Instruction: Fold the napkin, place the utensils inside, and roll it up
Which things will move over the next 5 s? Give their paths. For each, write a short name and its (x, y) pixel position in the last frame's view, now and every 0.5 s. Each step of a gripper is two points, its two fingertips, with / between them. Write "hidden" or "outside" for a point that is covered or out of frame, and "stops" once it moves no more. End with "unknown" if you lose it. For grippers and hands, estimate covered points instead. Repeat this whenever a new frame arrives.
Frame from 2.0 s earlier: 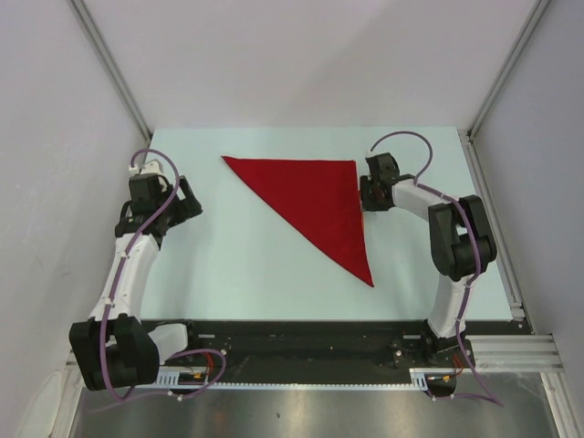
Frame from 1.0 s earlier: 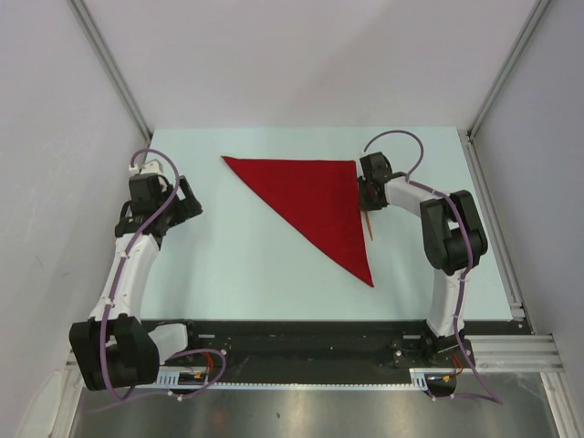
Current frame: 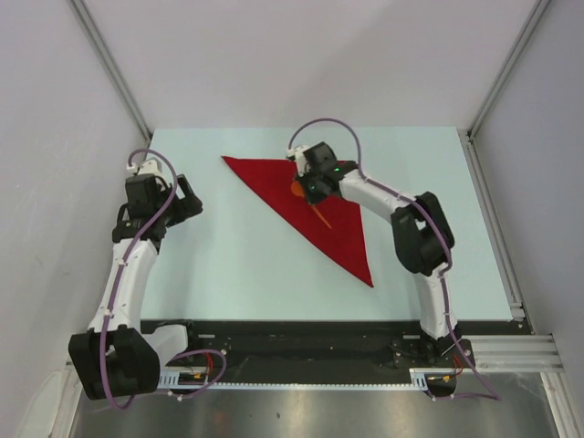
orange spoon: (310, 203) (297, 206) stops
robot's right gripper: (309, 199)/(309, 199) (293, 205)/(293, 205) (292, 206)/(292, 206) (292, 205)/(292, 205) (288, 206)/(297, 199) (331, 226)/(349, 221) (365, 271)/(381, 277) (366, 277)/(377, 282) (365, 278)/(376, 283) (365, 273)/(378, 280) (366, 280)/(379, 285)

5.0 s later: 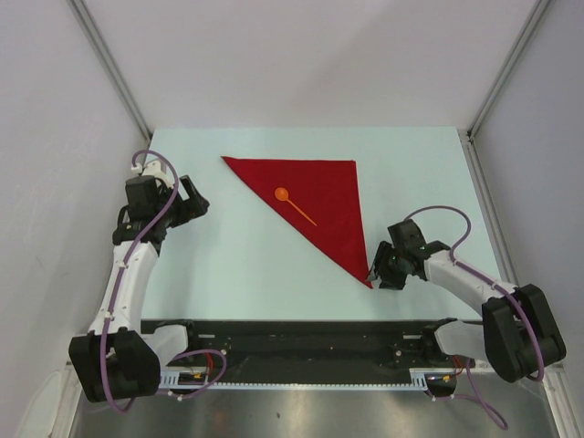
red cloth napkin: (317, 202) (317, 202) (317, 202) (317, 202) (323, 211) (318, 206) (309, 199) stops
orange spoon: (295, 205) (295, 205) (295, 205) (295, 205) (304, 217) (304, 217) (304, 217) hidden hidden hidden hidden
robot's left gripper: (181, 213)/(206, 203) (181, 213)/(207, 203) (182, 213)/(208, 203) (183, 214)/(208, 203) (185, 213)/(210, 203) (185, 213)/(210, 203) (184, 211)/(209, 201) (184, 211)/(209, 201) (188, 210)/(213, 201) (217, 205)/(235, 193) (227, 193)/(237, 184)
robot's right gripper: (366, 280)/(379, 285) (363, 279)/(372, 283) (365, 281)/(369, 282) (365, 281)/(365, 281) (383, 289)/(383, 289) (349, 239)/(349, 239) (301, 203)/(301, 203) (288, 201)/(288, 201) (275, 195)/(295, 196) (292, 199)/(312, 200) (304, 218)/(324, 219)

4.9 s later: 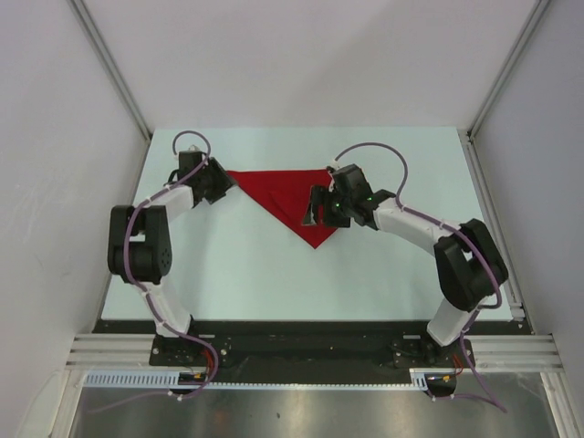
red cloth napkin: (307, 198) (307, 198) (307, 198) (308, 198) (318, 200) (319, 201) stops
robot's left gripper: (226, 193)/(237, 183) (230, 187)/(238, 178) (234, 178)/(235, 177) (251, 167)/(251, 167) (296, 172)/(296, 172) (316, 218)/(316, 218) (312, 230)/(312, 230) (305, 218)/(321, 226) (272, 194)/(290, 195) (271, 201)/(281, 200) (273, 206)/(280, 205)
robot's right gripper: (304, 222)/(324, 224) (309, 211)/(329, 213) (315, 211)/(336, 214) (318, 220)/(338, 223) (322, 233)/(342, 236) (328, 242)/(348, 246) (329, 244)/(350, 247) (331, 238)/(351, 243) (347, 225)/(361, 233) (347, 213)/(360, 221) (349, 213)/(363, 221)

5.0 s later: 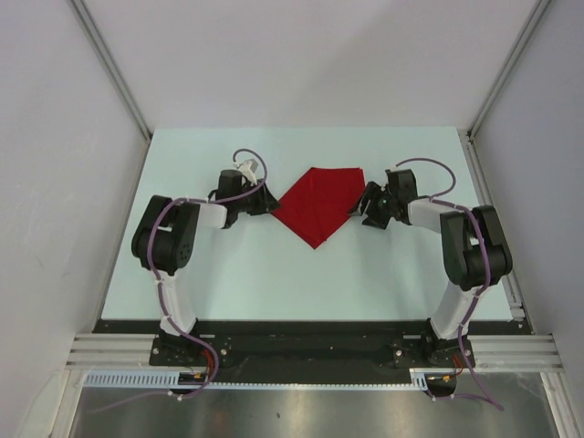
red cloth napkin: (322, 203) (321, 203) (310, 217) (301, 226) stops
robot's left gripper: (273, 206)/(280, 205) (278, 212)/(278, 212) (274, 234)/(274, 234) (258, 252)/(261, 250) (246, 258)/(263, 251) (236, 243)/(257, 237) (232, 238)/(255, 234) (223, 230)/(246, 226) (219, 229)/(242, 224) (220, 230)/(243, 225) (234, 256)/(253, 249)
robot's right gripper: (349, 213)/(363, 221) (351, 213)/(365, 221) (344, 223)/(361, 227) (305, 263)/(324, 255) (312, 266)/(328, 261) (309, 276)/(321, 272) (305, 277)/(314, 274) (307, 274)/(307, 274) (322, 264)/(322, 264) (325, 260)/(325, 260) (318, 261)/(333, 257)

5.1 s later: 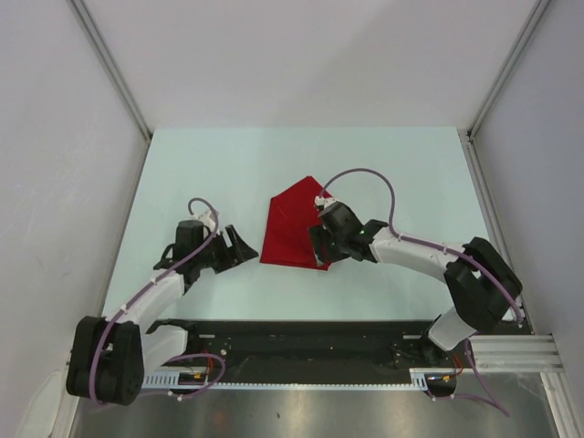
red cloth napkin: (300, 226) (300, 226) (300, 226) (300, 226) (300, 226) (300, 226) (298, 226) (295, 228) (291, 237) stops
robot's left gripper: (240, 261)/(257, 254) (259, 259)/(270, 253) (268, 258)/(271, 256) (271, 255)/(271, 255) (272, 256)/(272, 256) (267, 255)/(267, 255) (267, 255)/(267, 255) (251, 250)/(264, 242) (226, 252)/(245, 244) (245, 261)/(265, 262) (250, 266)/(268, 269)
robot's right gripper: (316, 258)/(336, 252) (320, 258)/(341, 252) (313, 260)/(334, 251) (287, 269)/(306, 252) (269, 270)/(286, 252) (273, 258)/(292, 243) (283, 255)/(288, 250) (275, 258)/(275, 258) (274, 270)/(274, 270) (278, 273)/(278, 273) (279, 273)/(279, 273)

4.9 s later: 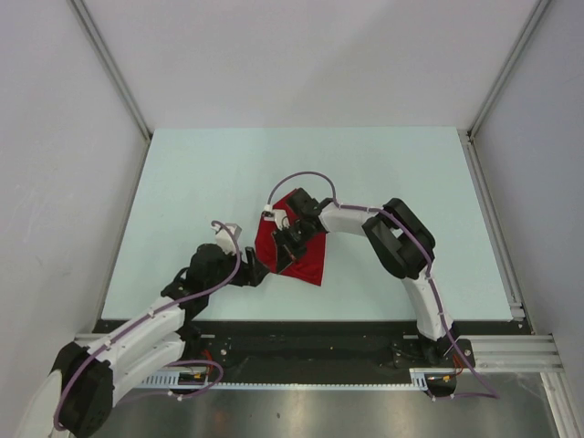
robot's left gripper: (249, 265)/(268, 268) (254, 251)/(273, 256) (265, 254)/(281, 261) (258, 256)/(276, 261) (260, 256)/(271, 259) (265, 254)/(266, 254) stops
robot's right gripper: (278, 273)/(278, 273) (280, 272)/(280, 272) (282, 271)/(282, 271) (281, 271)/(281, 271) (282, 271)/(282, 271) (281, 270)/(283, 271) (286, 270)/(293, 270) (297, 263)/(310, 257) (289, 267)/(304, 249) (289, 281)/(301, 260) (297, 273)/(300, 267)

